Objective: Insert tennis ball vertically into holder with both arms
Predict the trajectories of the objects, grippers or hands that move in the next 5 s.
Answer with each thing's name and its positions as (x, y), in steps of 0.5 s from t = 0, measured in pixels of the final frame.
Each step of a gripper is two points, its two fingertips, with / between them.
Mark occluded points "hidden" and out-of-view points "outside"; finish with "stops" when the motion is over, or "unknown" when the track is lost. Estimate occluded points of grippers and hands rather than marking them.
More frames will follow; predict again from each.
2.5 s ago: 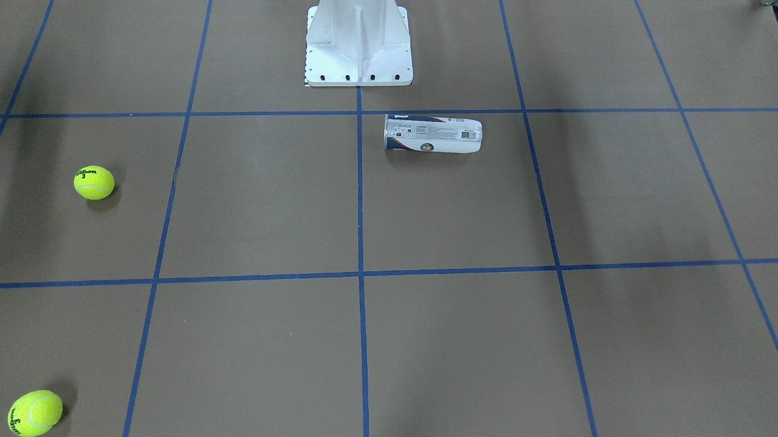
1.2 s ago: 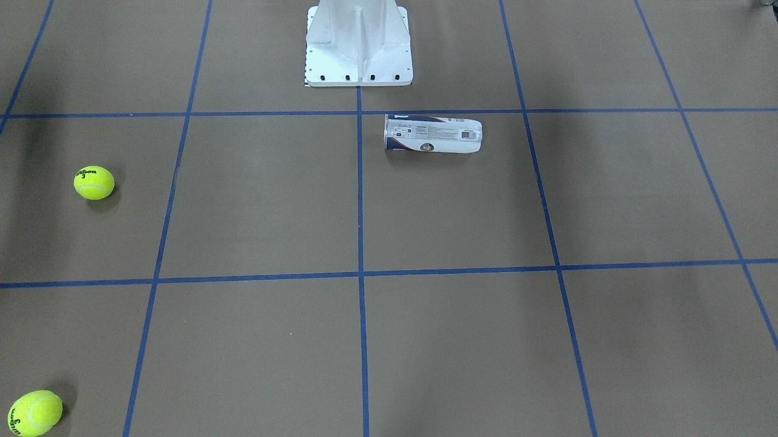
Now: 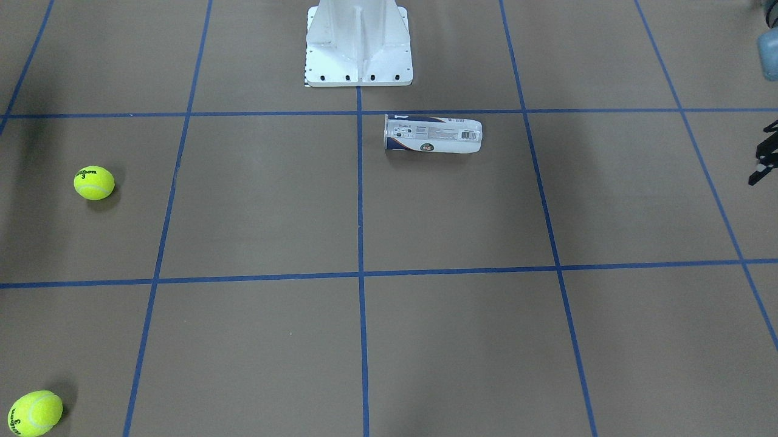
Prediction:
robot's left gripper: outside/(752, 183) (668, 235)/(626, 197) (511, 231)/(487, 190) (420, 192)/(409, 154) (391, 151)/(386, 117) (384, 142)/(384, 112) (385, 145)/(386, 115) (388, 151)/(389, 121) (389, 154)/(390, 125) (388, 151)/(389, 125) (382, 144)/(383, 120)

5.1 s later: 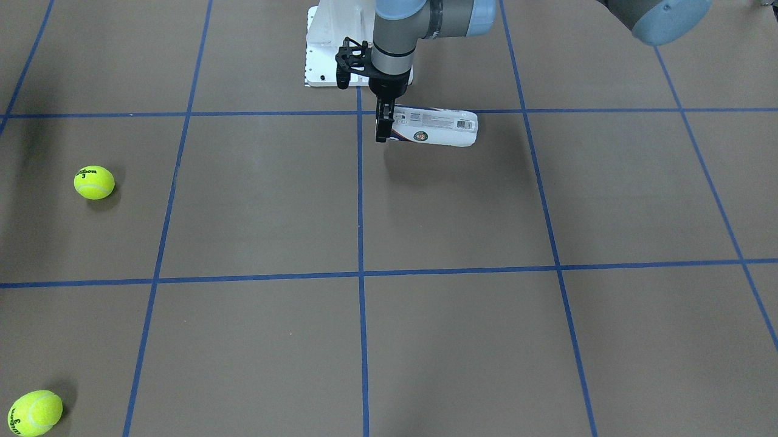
tennis ball can: (429, 126) (401, 124) (374, 124) (369, 147) (364, 170) (366, 184) stops
yellow Wilson tennis ball: (94, 182) (94, 182) (94, 182) (94, 182) (94, 182) (94, 182) (94, 182) (94, 182) (101, 182) (114, 181) (159, 171)
robot's left gripper: (380, 142)/(381, 118) (365, 134)/(364, 109) (327, 128)/(321, 100) (330, 154)/(315, 122) (345, 189)/(324, 157) (353, 200)/(331, 168) stops
robot's right gripper: outside outside outside outside outside (70, 184)/(15, 190) (102, 168)/(53, 172) (109, 174)/(61, 179) (119, 175)/(73, 180) (125, 178)/(94, 183) (172, 166)/(143, 176)

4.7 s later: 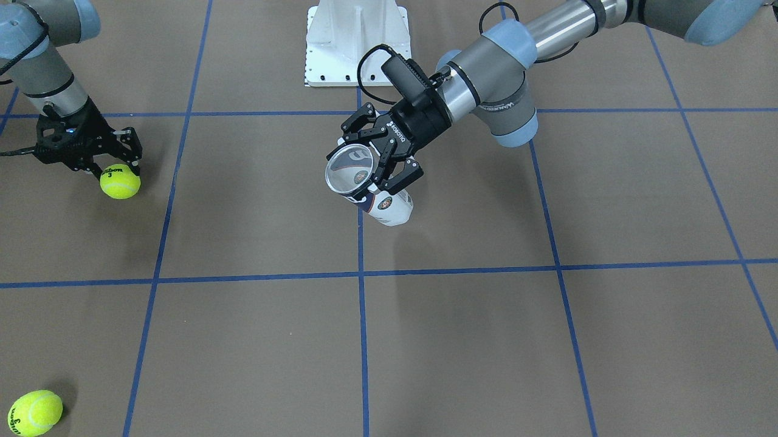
tennis ball can: (368, 185) (369, 185) (365, 181) (358, 175) (351, 167) (348, 159) (350, 162) (352, 166) stops
yellow Wilson tennis ball: (119, 181) (180, 166) (229, 145) (272, 120) (304, 95) (285, 72) (303, 84) (321, 95) (339, 107) (342, 117) (346, 128)
robot's left gripper: (353, 197)/(331, 165) (354, 197)/(332, 165) (352, 198)/(331, 166) (345, 194)/(327, 163) (334, 172)/(319, 139) (339, 154)/(326, 121) (343, 156)/(330, 122) (344, 163)/(331, 129) stops
robot's right gripper: (138, 176)/(107, 182) (195, 158)/(167, 170) (263, 117)/(230, 131) (306, 82)/(271, 100) (328, 77)/(291, 96) (304, 50)/(266, 73) (323, 76)/(283, 93) (355, 90)/(316, 102) (360, 95)/(322, 104) (365, 108)/(328, 115) (367, 113)/(329, 120)

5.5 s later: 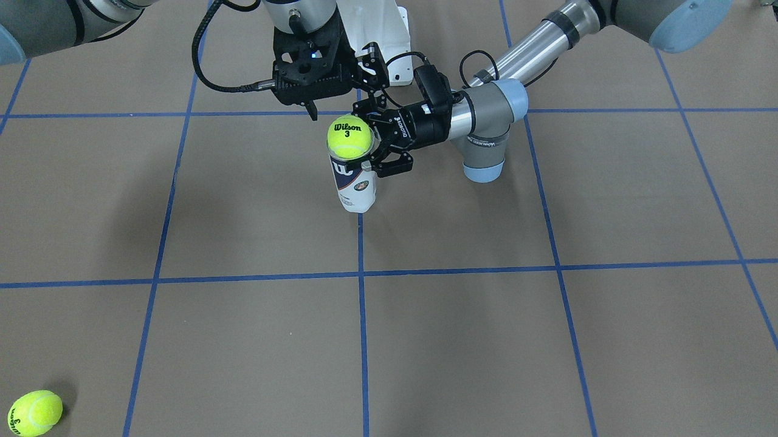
robot's left gripper: (344, 165)/(332, 131) (346, 166)/(333, 132) (347, 168)/(334, 135) (344, 165)/(332, 131) (344, 164)/(332, 129) (351, 167)/(337, 129) (358, 169)/(343, 129) (360, 168)/(345, 128) stops
robot's right gripper: (374, 106)/(319, 116) (372, 104)/(318, 114) (355, 106)/(299, 117) (308, 116)/(252, 132) (272, 123)/(215, 141) (268, 126)/(211, 143) (266, 127)/(209, 144) (266, 127)/(209, 144) (261, 129)/(204, 147) (201, 175)/(141, 196) (113, 261)/(49, 286)

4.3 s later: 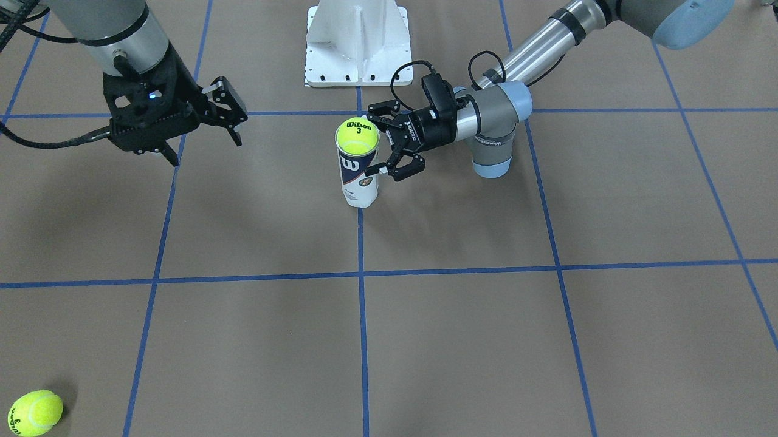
yellow tennis ball: (35, 413) (35, 413) (35, 413) (36, 413) (37, 412) (36, 413) (34, 416) (86, 369) (158, 280) (233, 183) (292, 114)
robot's right gripper: (237, 144)/(180, 163) (153, 217)/(90, 240) (76, 305)/(14, 331) (51, 362)/outside (69, 405)/(4, 424) (70, 404)/(14, 420) (62, 411)/(13, 426) (116, 366)/(73, 378) (178, 268)/(140, 280) (262, 156)/(223, 166) (320, 107)/(281, 112)

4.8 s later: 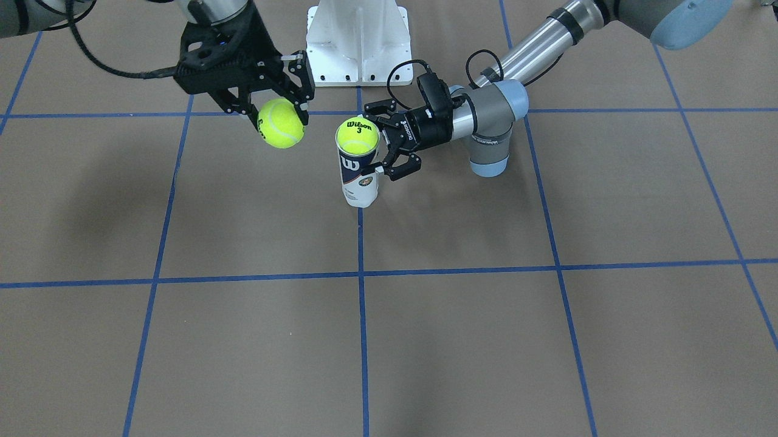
yellow tennis ball: (281, 123) (310, 101) (338, 98) (354, 105) (357, 109) (357, 116) (357, 128) (358, 136) (359, 139) (359, 150) (362, 159)
robot's right gripper: (304, 123)/(265, 130) (335, 96)/(295, 99) (364, 99)/(324, 101) (377, 110)/(339, 112) (378, 113)/(341, 116) (377, 114)/(340, 116) (383, 119)/(334, 123) (386, 117)/(335, 123) (378, 117)/(347, 121) (359, 132)/(359, 132) (360, 130)/(360, 130)

